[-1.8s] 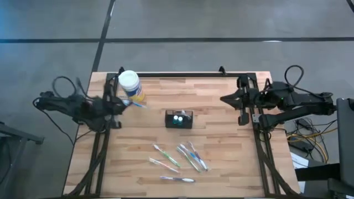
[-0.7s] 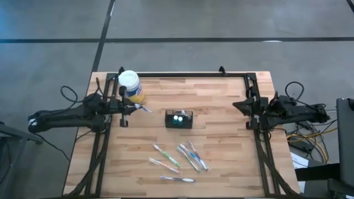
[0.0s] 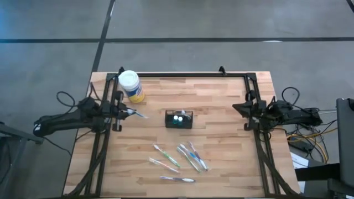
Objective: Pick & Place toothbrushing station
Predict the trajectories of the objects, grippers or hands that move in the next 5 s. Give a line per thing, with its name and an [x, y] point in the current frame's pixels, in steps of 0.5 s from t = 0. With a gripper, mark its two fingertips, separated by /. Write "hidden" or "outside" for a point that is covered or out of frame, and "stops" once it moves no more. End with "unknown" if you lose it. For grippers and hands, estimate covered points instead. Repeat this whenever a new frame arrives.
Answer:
light blue toothbrush: [137, 113] [137, 108] [146, 106] [163, 109] [168, 111] [170, 112] [172, 112] stops
robot's left gripper: [137, 111]/[137, 112] [134, 109]/[134, 110] [149, 103]/[149, 104] [163, 103]/[163, 104] [170, 106]/[170, 106] [172, 109]/[172, 109] [171, 107]/[171, 111] [164, 98]/[163, 107] [132, 100]/[132, 101] [138, 109]/[138, 110] [140, 112]/[140, 113]
robot's right gripper: [232, 106]/[232, 106] [233, 106]/[233, 106] [234, 104]/[234, 104] [234, 104]/[234, 104] [234, 104]/[234, 104] [234, 104]/[234, 104] [234, 104]/[234, 104] [234, 105]/[234, 104] [232, 105]/[232, 105] [228, 107]/[228, 107] [223, 109]/[223, 109]

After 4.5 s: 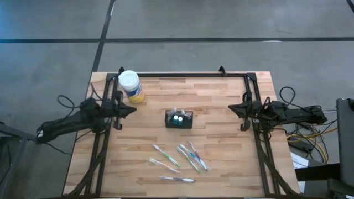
purple and white toothbrush: [199, 156] [199, 156] [199, 156] [199, 156] [199, 156] [200, 154] [195, 149] [185, 134] [178, 131] [173, 120] [172, 114]
robot's left gripper: [138, 109]/[138, 110] [140, 112]/[140, 113] [140, 112]/[140, 112] [140, 113]/[140, 113] [140, 114]/[140, 114] [141, 114]/[141, 114] [140, 114]/[140, 115] [139, 109]/[139, 109] [141, 109]/[139, 117] [158, 107]/[156, 116] [169, 102]/[167, 112]
robot's right gripper: [228, 107]/[228, 107] [223, 109]/[223, 109] [210, 124]/[210, 124] [198, 148]/[198, 145] [196, 157]/[198, 150] [199, 155]/[200, 150] [199, 148]/[199, 148] [190, 134]/[190, 133] [180, 132]/[180, 132] [173, 120]/[173, 120] [173, 115]/[173, 114]

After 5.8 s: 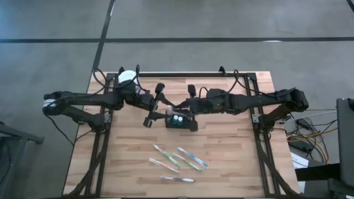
purple and white toothbrush: [173, 112] [172, 112] [172, 112] [152, 107] [129, 103] [118, 106] [129, 111] [134, 114] [135, 114] [128, 105] [155, 109]
robot's left gripper: [174, 106]/[171, 116] [175, 107]/[173, 114] [174, 110]/[174, 111] [159, 106]/[158, 107] [128, 102]/[128, 103] [121, 103]/[121, 104] [131, 109]/[131, 109] [137, 112]/[137, 113] [136, 113]/[136, 113] [134, 104]/[134, 105] [159, 107]/[159, 107]
robot's right gripper: [172, 110]/[172, 109] [172, 108]/[172, 108] [172, 109]/[172, 108] [184, 107]/[184, 99] [214, 99]/[214, 99] [227, 103]/[227, 103] [232, 107]/[232, 107] stops

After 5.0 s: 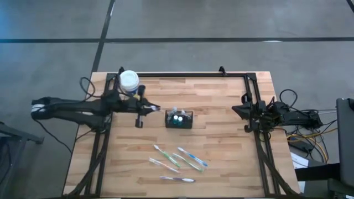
light blue toothbrush: [174, 112] [173, 111] [173, 109] [172, 109] [171, 109] [169, 109] stops
purple and white toothbrush: [157, 109] [166, 112] [170, 113] [172, 114] [172, 115] [170, 115] stops
robot's left gripper: [160, 107]/[160, 108] [169, 109]/[169, 110] [172, 111]/[172, 111] [174, 112]/[174, 112] [175, 112]/[175, 114] [172, 108]/[171, 116] [152, 104]/[151, 114] [129, 109]/[129, 110] [137, 112]/[137, 112] stops
robot's right gripper: [232, 108]/[232, 108] [232, 108]/[232, 108] [232, 108]/[232, 108] [232, 108]/[232, 108] [232, 108]/[232, 108] [232, 108]/[232, 108] [232, 108]/[232, 108] [228, 110]/[228, 110] [218, 114]/[218, 114] [195, 138]/[195, 138] [188, 156]/[188, 151]

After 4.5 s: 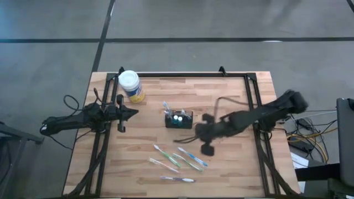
blue and white toothbrush: [193, 156] [193, 156] [193, 156] [193, 156] [192, 153] [191, 145] [193, 131] [190, 126] [186, 125] [178, 121] [175, 121]
robot's left gripper: [138, 111]/[138, 112] [138, 113]/[138, 113] [138, 114]/[138, 114] [138, 114]/[138, 114] [138, 114]/[138, 114] [138, 114]/[138, 114] [136, 113]/[136, 113] [146, 108]/[146, 110] [167, 108]/[165, 118] [180, 112]/[176, 125] [181, 116]/[177, 127]
robot's right gripper: [195, 138]/[195, 138] [188, 156]/[188, 151] [186, 158]/[189, 150] [188, 158]/[190, 150] [190, 153]/[190, 153] [184, 146]/[184, 145] [193, 132]/[193, 131] [189, 127]/[188, 126] [183, 126]/[183, 125] [177, 123]/[177, 122] [175, 122]/[175, 121]

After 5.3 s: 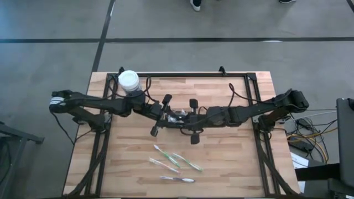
blue and white toothbrush: [175, 121] [174, 122] [169, 123] [161, 121] [161, 122] [177, 121] [189, 118] [191, 116] stops
robot's left gripper: [180, 119]/[178, 124] [178, 124]/[178, 125] [172, 123]/[172, 124] [163, 121]/[163, 121] [159, 121]/[159, 122] [179, 120]/[179, 120] [196, 116]/[196, 116] [195, 111]/[195, 112] [195, 113]/[195, 114] [197, 110]/[197, 110] [197, 110]/[197, 112]
robot's right gripper: [175, 121]/[175, 121] [174, 122]/[174, 121] [177, 123]/[177, 117] [189, 124]/[189, 115] [210, 124]/[210, 123] [214, 123]/[214, 123] [218, 125]/[218, 125] stops

